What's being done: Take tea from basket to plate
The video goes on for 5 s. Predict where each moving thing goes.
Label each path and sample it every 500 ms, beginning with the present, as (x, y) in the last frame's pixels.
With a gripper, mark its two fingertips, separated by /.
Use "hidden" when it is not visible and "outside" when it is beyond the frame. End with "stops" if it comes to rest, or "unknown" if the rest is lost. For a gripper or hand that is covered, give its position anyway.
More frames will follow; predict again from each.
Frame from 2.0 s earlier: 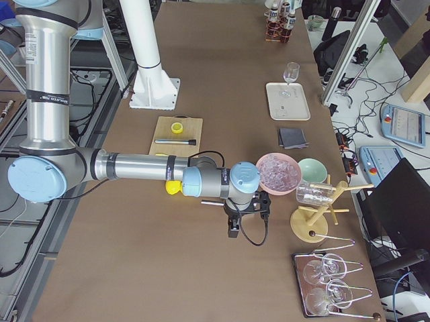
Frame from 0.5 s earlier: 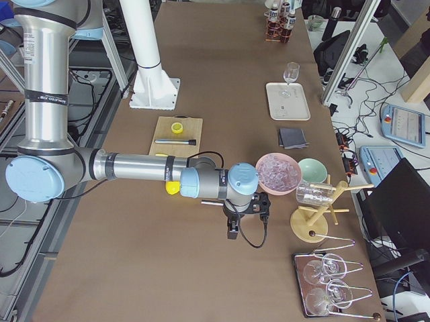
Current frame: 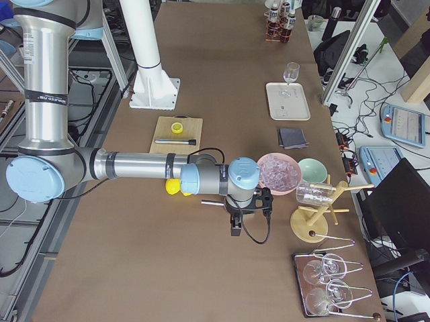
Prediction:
robot's right gripper: (234, 207)/(235, 230) (235, 205)/(237, 228) (236, 193)/(240, 215) (237, 170)/(245, 191) (234, 145)/(247, 161) (239, 131)/(256, 144) (249, 126)/(268, 133) (249, 113)/(268, 115) (238, 94)/(255, 99) (234, 83)/(251, 87) (234, 74)/(252, 78)

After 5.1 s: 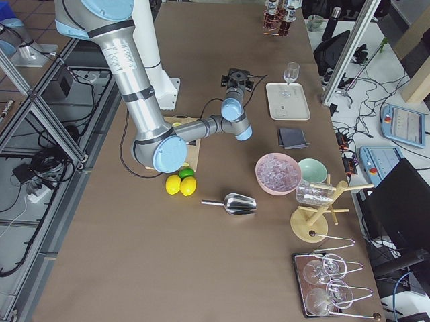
copper wire bottle basket: (277, 19) (262, 28) (246, 36) (230, 44) (229, 56) (227, 69) (226, 81) stops
tea bottle with white cap: (287, 20) (272, 30) (257, 39) (243, 49) (240, 62) (237, 75) (234, 88) hidden hidden hidden hidden
tea bottle with white cap: (271, 13) (255, 22) (240, 31) (225, 39) (223, 53) (221, 66) (220, 79) stops
tea bottle with white cap: (282, 11) (267, 18) (252, 25) (237, 32) (236, 45) (235, 58) (234, 70) stops
robot's left gripper: outside outside outside (241, 9)/(245, 8) (236, 30)/(240, 29) (232, 43)/(236, 42) (228, 52)/(232, 51) stops

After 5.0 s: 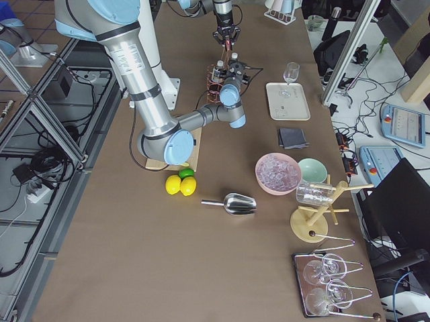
copper wire bottle basket: (223, 82) (223, 82) (223, 82) (223, 82) (223, 82) (223, 82) (224, 82) (226, 79) (228, 76) (232, 70) (241, 55)
tea bottle with white cap: hidden hidden hidden hidden hidden hidden hidden hidden hidden (258, 62) (268, 71)
tea bottle with white cap: (217, 80) (217, 80) (217, 80) (217, 80) (217, 80) (217, 80) (217, 80) (220, 77) (222, 73) (227, 65) (235, 51)
robot's left gripper: (228, 52)/(232, 51) (228, 52)/(232, 51) (229, 52)/(233, 51) (229, 51)/(233, 51) (229, 51)/(233, 51) (229, 51)/(233, 51) (228, 52)/(233, 51) (228, 52)/(233, 51) (229, 51)/(233, 50) (236, 35)/(240, 34) (244, 20)/(248, 19)
robot's right gripper: (228, 70)/(245, 74) (228, 71)/(244, 75) (231, 72)/(245, 75) (234, 72)/(243, 74) (235, 72)/(242, 73) (236, 73)/(242, 75) (236, 66)/(242, 67) (235, 49)/(241, 50) (242, 36)/(248, 37) (265, 41)/(272, 43) (287, 47)/(293, 49)

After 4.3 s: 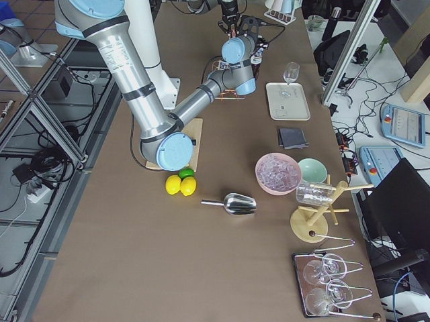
copper wire bottle basket: (229, 74) (238, 60) (248, 45) (257, 30) (267, 25) (276, 22) (277, 23) stops
tea bottle with white cap: (255, 59) (265, 68) (274, 77) (284, 87) (282, 91) (280, 95) stops
tea bottle with white cap: (224, 70) (233, 56) (241, 41) (250, 26) (261, 21) (271, 16) stops
tea bottle with white cap: hidden hidden hidden (264, 21) (274, 17) (282, 14) stops
robot's left gripper: (233, 42)/(237, 41) (241, 24)/(245, 23) (250, 12)/(254, 11) outside outside outside outside outside outside outside outside
robot's right gripper: (256, 38)/(262, 40) (282, 42)/(288, 44) (290, 58)/(296, 61) (284, 70)/(289, 72) (280, 76)/(285, 78) (280, 77)/(286, 79) (276, 76)/(288, 80) (270, 76)/(284, 81) (265, 78)/(279, 84) (266, 75)/(280, 80) (272, 72)/(288, 78)

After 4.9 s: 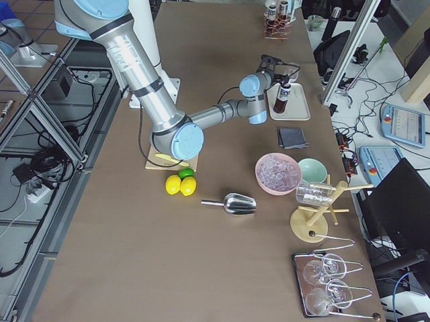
robot's right gripper: (271, 71)/(287, 77) (269, 88)/(286, 96) (251, 116)/(264, 130) (216, 137)/(223, 156) (191, 170)/(192, 191) (187, 209)/(185, 232) (217, 219)/(213, 241) (234, 220)/(231, 242) (241, 213)/(238, 235) (249, 205)/(247, 226) (249, 206)/(248, 228)

